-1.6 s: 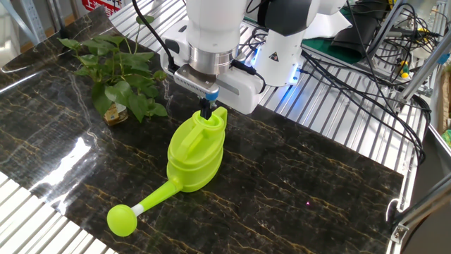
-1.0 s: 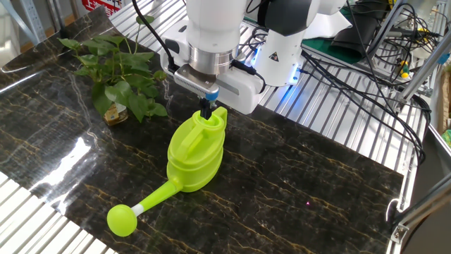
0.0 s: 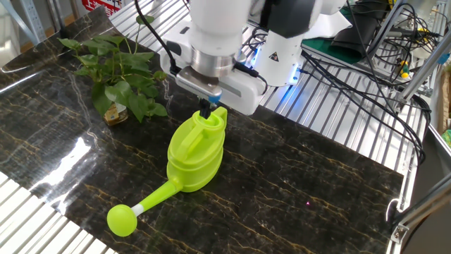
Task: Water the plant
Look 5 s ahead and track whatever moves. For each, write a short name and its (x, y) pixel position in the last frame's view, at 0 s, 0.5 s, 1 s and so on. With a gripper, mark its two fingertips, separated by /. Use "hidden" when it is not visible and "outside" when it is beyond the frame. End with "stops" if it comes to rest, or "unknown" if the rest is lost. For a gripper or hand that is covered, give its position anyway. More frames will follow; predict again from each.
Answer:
gripper: (205, 116)/(205, 116) (203, 115)/(203, 115) (205, 125)/(205, 125) (196, 128)/(196, 128) (194, 131)/(194, 131) (194, 131)/(194, 131) (194, 131)/(194, 131) (184, 127)/(205, 137) (179, 131)/(210, 146) (182, 132)/(212, 147) (184, 132)/(213, 148)

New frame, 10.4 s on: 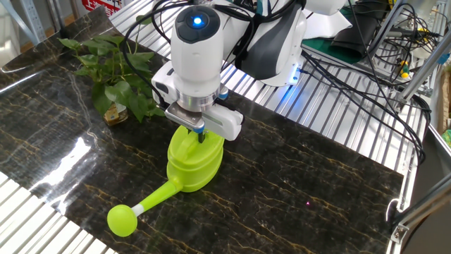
green watering can: (183, 164) (184, 164) (184, 160) (195, 153) (205, 144) (216, 131) (226, 120) (232, 116) (234, 116) (235, 115) (237, 110)
gripper: (182, 130)/(211, 145) (194, 136)/(200, 139) (195, 132)/(201, 135) (202, 127)/(208, 131) (218, 119)/(223, 123) (227, 109)/(231, 114) (237, 101)/(240, 106) (245, 96)/(248, 102) (247, 96)/(249, 102) (248, 96)/(249, 102) (249, 91)/(250, 97)

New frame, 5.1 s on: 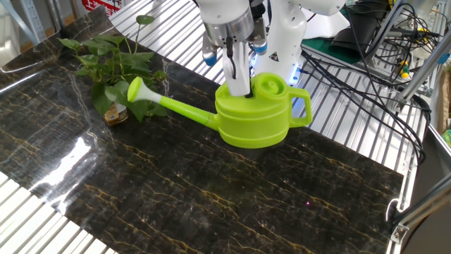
green watering can: (237, 109) (237, 110) (235, 112) (231, 116) (230, 118) (226, 121) (223, 119) (222, 113) (220, 110) stops
gripper: (250, 89)/(250, 94) (250, 89)/(249, 94) (248, 91)/(247, 96) (245, 95)/(243, 100) (243, 97)/(241, 102) (238, 100)/(236, 105) (236, 96)/(234, 101) (235, 86)/(233, 91) (232, 86)/(229, 92) stops

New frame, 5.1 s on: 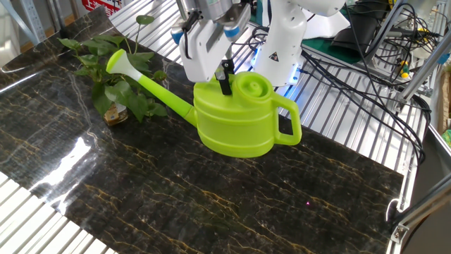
green watering can: (219, 110) (218, 109) (218, 108) (220, 107) (225, 105) (233, 92) (231, 81) (227, 73) (225, 71) (220, 66) (218, 63)
gripper: (232, 86)/(229, 92) (232, 86)/(229, 92) (232, 85)/(229, 91) (232, 85)/(230, 91) (240, 79)/(237, 85) (246, 62)/(243, 68) (242, 48)/(239, 54) (238, 45)/(235, 51) (234, 43)/(231, 49) (229, 37)/(226, 43) (227, 34)/(223, 40)

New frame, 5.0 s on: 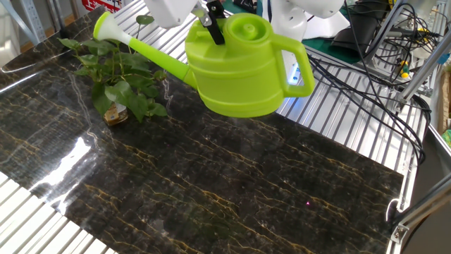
green watering can: (218, 63) (217, 62) (216, 58) (217, 57) (217, 57) (217, 54) (217, 53) (216, 52) (211, 51) (206, 51) (202, 48)
gripper: (227, 34)/(224, 40) (225, 36)/(221, 42) (220, 29)/(217, 35) (220, 28)/(217, 34) (220, 29)/(217, 35) (218, 26)/(215, 33) (216, 22)/(212, 29) (213, 21)/(209, 28) (204, 20)/(200, 26) (199, 19)/(194, 25) (193, 15)/(188, 21)

